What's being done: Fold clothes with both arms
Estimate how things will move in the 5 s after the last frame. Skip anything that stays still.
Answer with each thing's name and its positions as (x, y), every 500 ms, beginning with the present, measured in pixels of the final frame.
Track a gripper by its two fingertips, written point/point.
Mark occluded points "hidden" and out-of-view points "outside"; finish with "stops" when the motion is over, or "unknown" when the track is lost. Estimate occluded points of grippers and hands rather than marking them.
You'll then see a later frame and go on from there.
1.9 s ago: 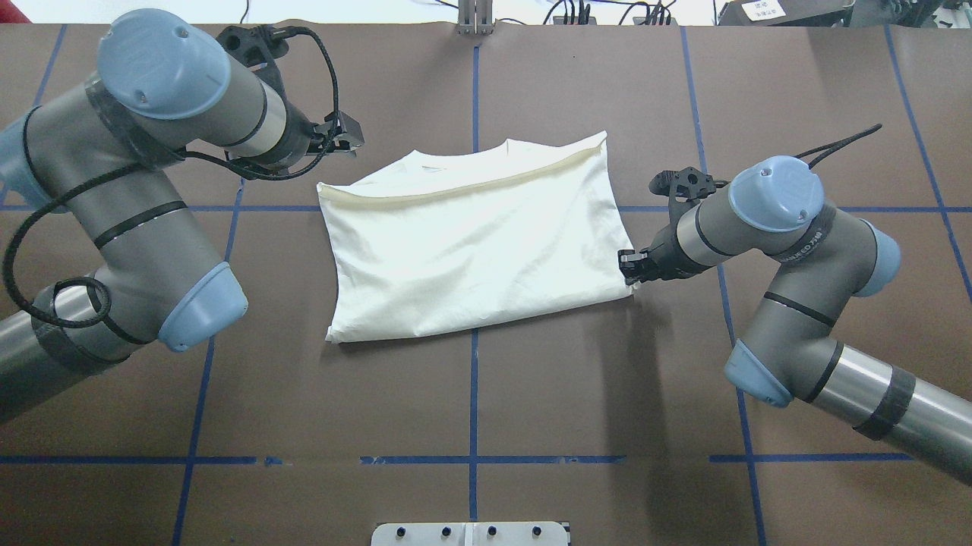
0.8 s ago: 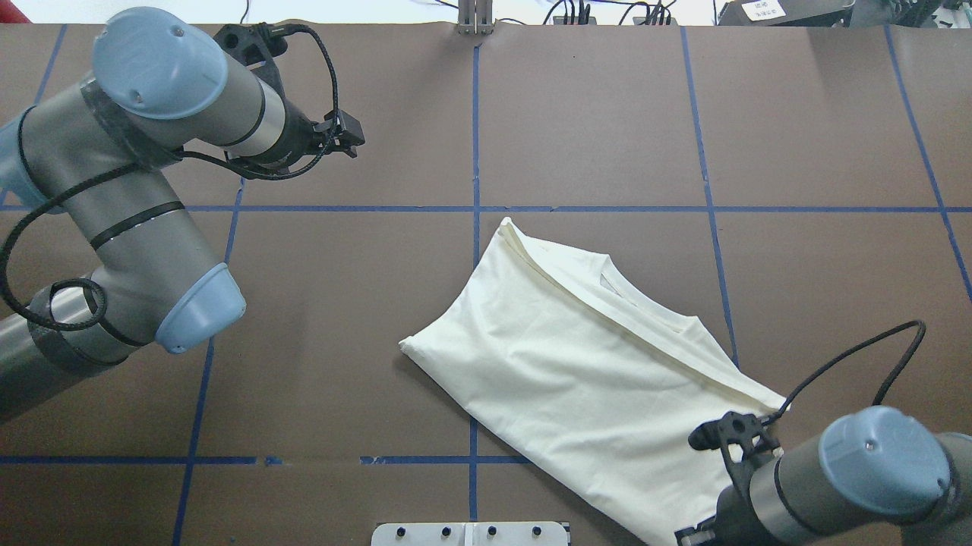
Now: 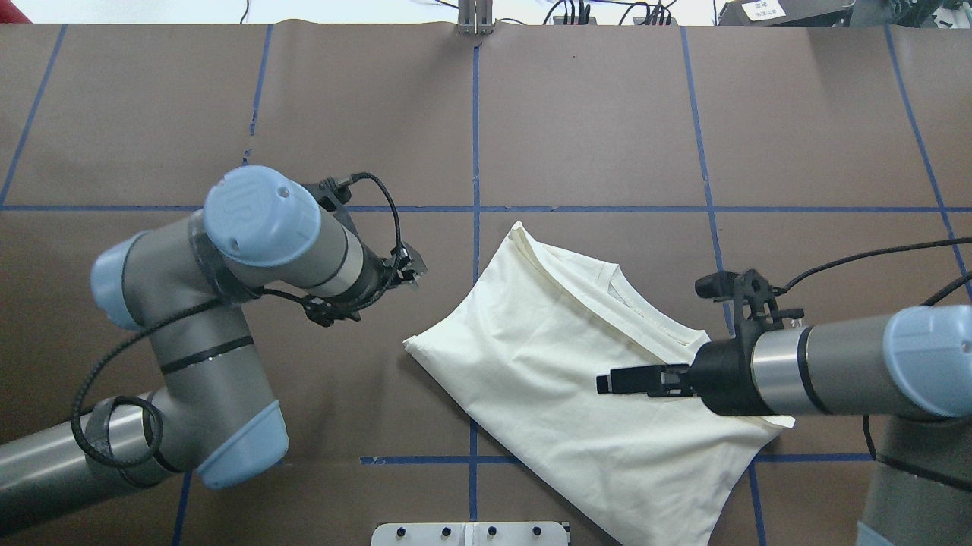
cream T-shirt: (600, 387) (600, 387) (581, 371) (561, 353) (536, 327) (504, 281) (494, 264) (489, 255) stops
robot's left gripper: (358, 309)/(411, 282) (398, 359)/(439, 331) (413, 351)/(439, 333) (419, 316)/(422, 313) (404, 214)/(408, 212) (412, 134)/(415, 133) (412, 118)/(419, 116) (369, 103)/(415, 88) (316, 126)/(372, 109) (290, 150)/(350, 132) (291, 157)/(351, 139)
robot's right gripper: (598, 390)/(650, 390) (620, 292)/(670, 301) (625, 282)/(675, 292) (626, 280)/(676, 291) (629, 279)/(678, 290) (631, 275)/(681, 287) (630, 276)/(679, 287) (623, 278)/(674, 289) (595, 299)/(652, 301) (549, 339)/(606, 325) (559, 367)/(613, 347)

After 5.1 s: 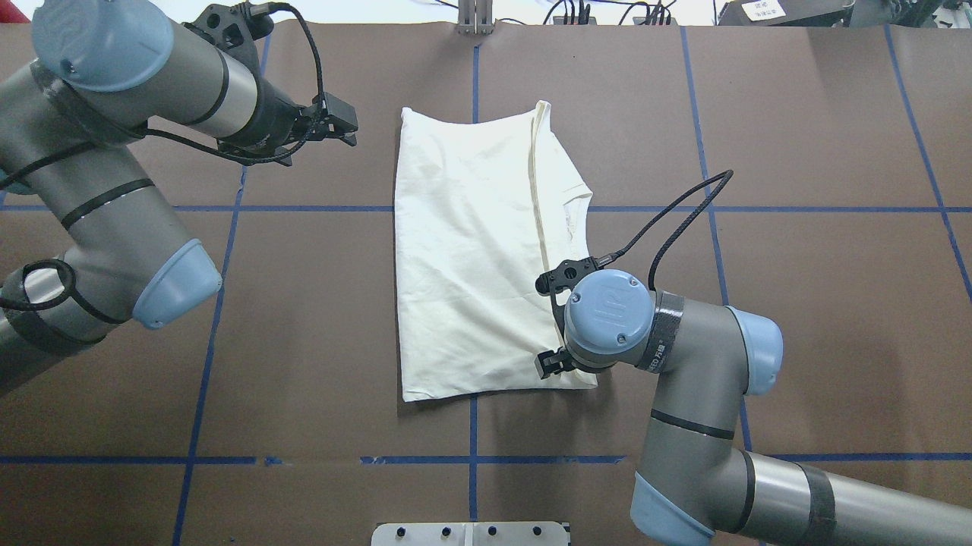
robot's left gripper: (292, 158)/(351, 140) (297, 165)/(356, 147) (302, 171)/(361, 153) (317, 186)/(375, 167) (325, 189)/(383, 169) (325, 189)/(383, 169) (324, 190)/(382, 171) (326, 189)/(385, 170) (333, 189)/(392, 169) (352, 254)/(406, 223) (381, 399)/(425, 360)
robot's right gripper: (560, 367)/(613, 348) (567, 368)/(620, 348) (577, 359)/(628, 337) (625, 334)/(676, 311) (616, 282)/(671, 263) (556, 245)/(609, 228) (559, 260)/(610, 243) (576, 257)/(628, 241) (620, 241)/(671, 225) (601, 211)/(655, 198) (579, 208)/(636, 200)

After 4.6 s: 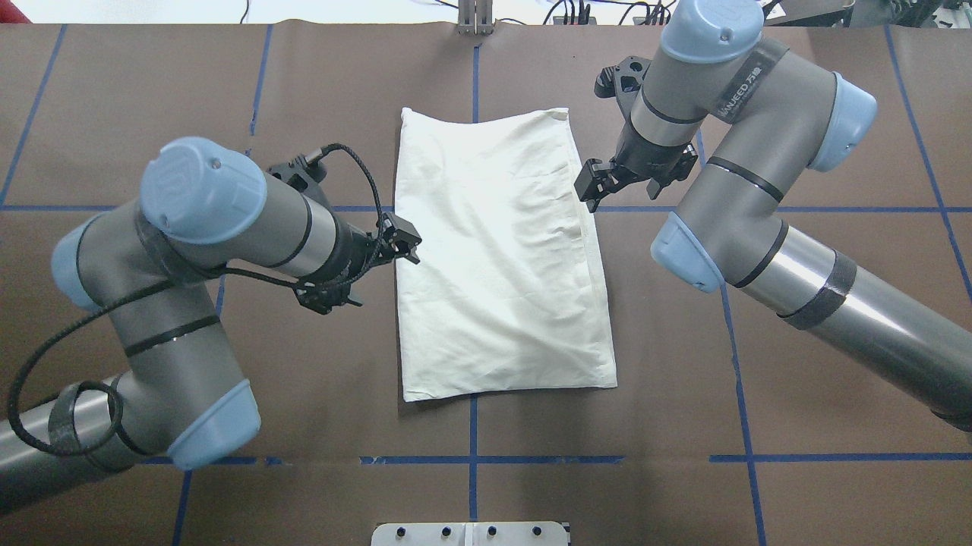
robot's left gripper: (362, 296)/(413, 260) (383, 419)/(426, 382) (393, 422)/(433, 388) (398, 405)/(435, 373) (401, 397)/(429, 373) (418, 390)/(424, 385) (420, 387)/(421, 386) (417, 383)/(418, 382) stops
robot's right gripper: (592, 209)/(648, 197) (575, 211)/(632, 204) (571, 215)/(627, 209) (570, 215)/(627, 210) (571, 216)/(627, 211) (574, 219)/(630, 213) (563, 230)/(621, 230) (534, 289)/(591, 307) (535, 340)/(587, 366) (554, 351)/(605, 378) (555, 361)/(606, 387)

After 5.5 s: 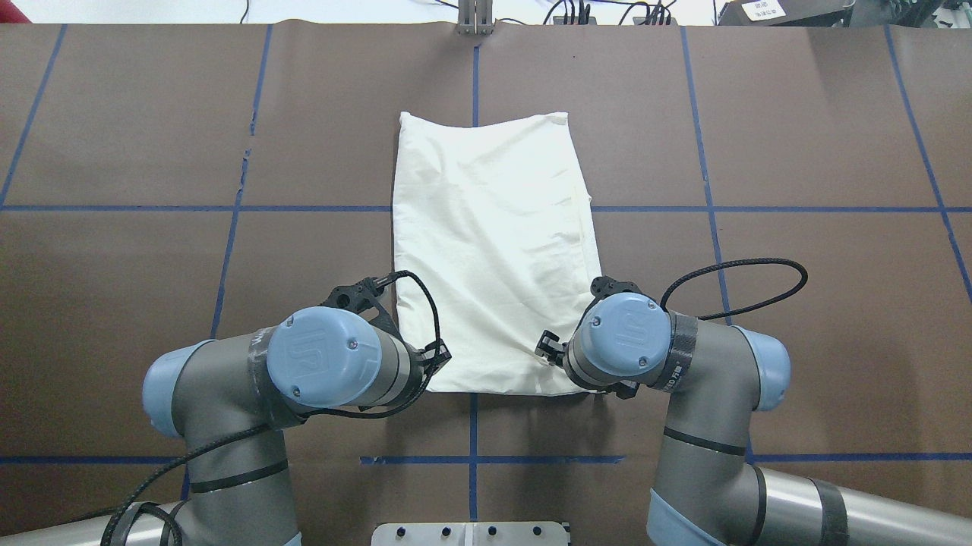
cream T-shirt: (495, 259) (495, 259) (494, 260) (489, 269) (480, 293) (475, 293) (479, 261) (479, 241) (478, 229) stops
robot's left gripper: (418, 378)/(420, 377) (418, 378)/(419, 377) (419, 378)/(420, 377) (422, 397)/(423, 396) (410, 450)/(411, 449) (409, 375)/(410, 374) (398, 242)/(399, 241) (391, 187)/(393, 187) (377, 172)/(386, 166) (336, 144)/(380, 123) (350, 199)/(396, 173)
robot's right gripper: (555, 361)/(601, 384) (564, 365)/(581, 373) (569, 367)/(572, 369) (561, 380)/(563, 381) (554, 413)/(557, 414) (540, 344)/(543, 345) (536, 242)/(538, 243) (526, 192)/(528, 193) (529, 166)/(532, 169) (534, 112)/(570, 139) (547, 93)/(596, 124)

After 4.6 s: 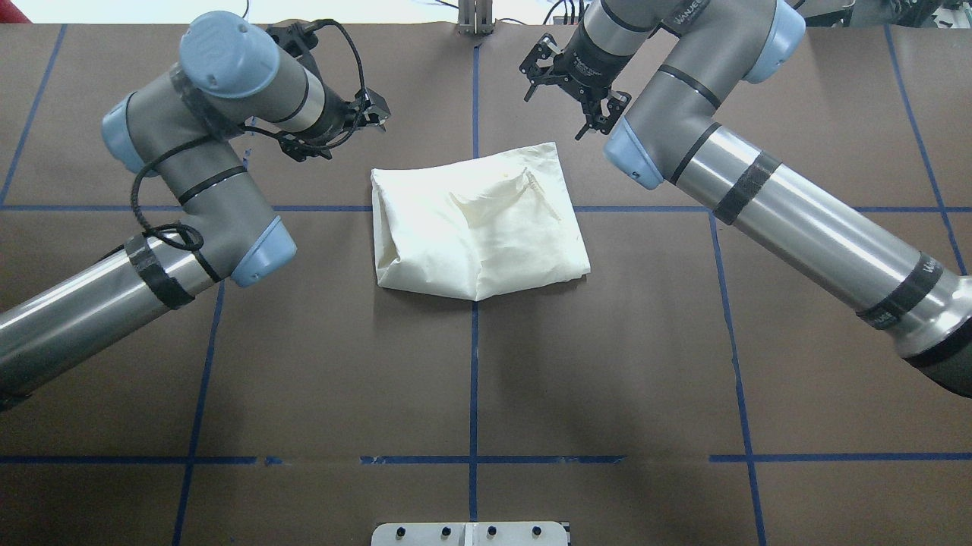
cream T-shirt: (478, 226) (478, 226) (478, 226) (482, 228) (478, 248) (467, 269) stops
robot's left gripper: (332, 153)/(380, 129) (365, 214)/(409, 186) (391, 244)/(432, 214) (414, 282)/(456, 255) (433, 337)/(477, 313) (407, 362)/(452, 339) (343, 337)/(394, 318) (231, 220)/(291, 218) (48, 112)/(116, 138) outside outside
robot's right gripper: (532, 104)/(575, 136) (561, 89)/(610, 118) (589, 82)/(639, 110) (591, 84)/(642, 111) (593, 86)/(643, 113) (594, 86)/(644, 114) (615, 81)/(665, 108) (750, 80)/(802, 92) (914, 146)/(965, 140) outside outside

